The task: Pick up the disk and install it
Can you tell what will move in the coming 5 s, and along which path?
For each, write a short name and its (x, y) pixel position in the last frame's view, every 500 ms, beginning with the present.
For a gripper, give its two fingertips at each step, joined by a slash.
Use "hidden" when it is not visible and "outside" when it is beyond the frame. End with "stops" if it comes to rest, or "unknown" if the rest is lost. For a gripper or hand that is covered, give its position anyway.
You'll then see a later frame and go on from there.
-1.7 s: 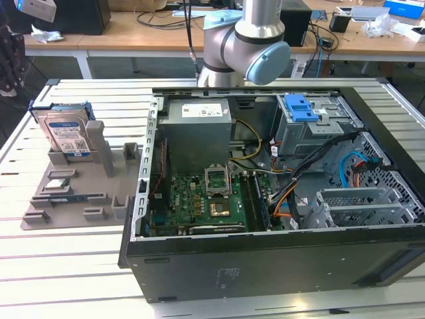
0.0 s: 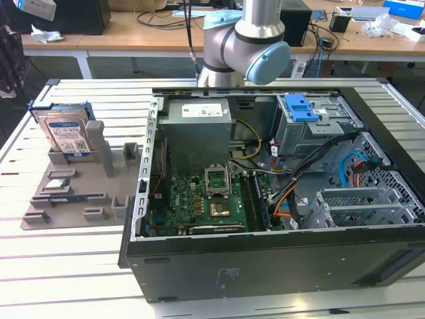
black robot gripper: (25, 111)/(31, 101) (25, 111)/(32, 101) (25, 111)/(33, 101) (26, 111)/(34, 100) (26, 111)/(35, 100) (27, 112)/(36, 100) (28, 112)/(37, 101) (29, 113)/(37, 101) stops

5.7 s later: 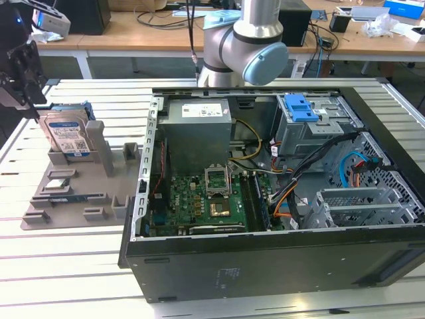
black robot gripper: (33, 118)/(42, 106) (37, 116)/(45, 104) (42, 113)/(49, 101) (45, 114)/(52, 102) (46, 118)/(54, 106) (48, 122)/(55, 110) (50, 125)/(57, 113) (51, 128)/(58, 116) (52, 130)/(58, 118) stops

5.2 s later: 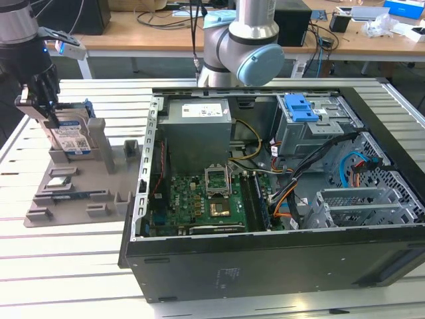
hard disk in blue caddy: (68, 130) (67, 128) (66, 126) (65, 125) (63, 121) (61, 116) (58, 109) (56, 102) (53, 95) (50, 88) (47, 80)
black robot gripper: (53, 128)/(57, 120) (52, 126)/(56, 118) (51, 125)/(55, 117) (49, 123)/(53, 115) (47, 118)/(51, 110) (44, 114)/(49, 106) (40, 106)/(45, 98) (36, 97)/(41, 89) (32, 89)/(37, 81) (28, 82)/(34, 74) (23, 73)/(29, 65)

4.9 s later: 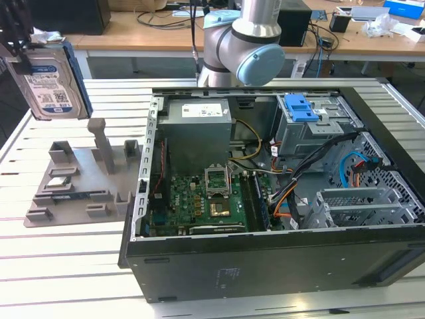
hard disk in blue caddy: (48, 81) (44, 74) (42, 67) (39, 61) (37, 55) (35, 49) (33, 43) (31, 38) (29, 33) (27, 28) (25, 23)
black robot gripper: (24, 74)/(30, 66) (20, 67)/(26, 59) (16, 60)/(22, 52) (12, 53)/(19, 45) (9, 47)/(15, 39) (6, 40)/(12, 32) (3, 34)/(9, 26) (1, 30)/(7, 22) outside outside outside

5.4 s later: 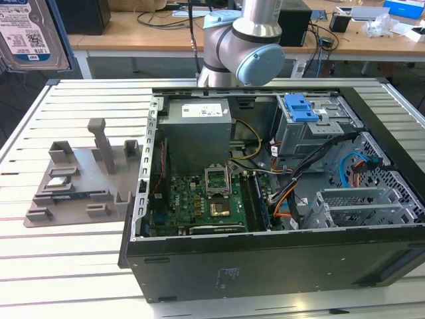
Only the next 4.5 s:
hard disk in blue caddy: (24, 19) (32, 18) (39, 17) (47, 16) (54, 15) (75, 15) (94, 15) (112, 15) (131, 15) (149, 15)

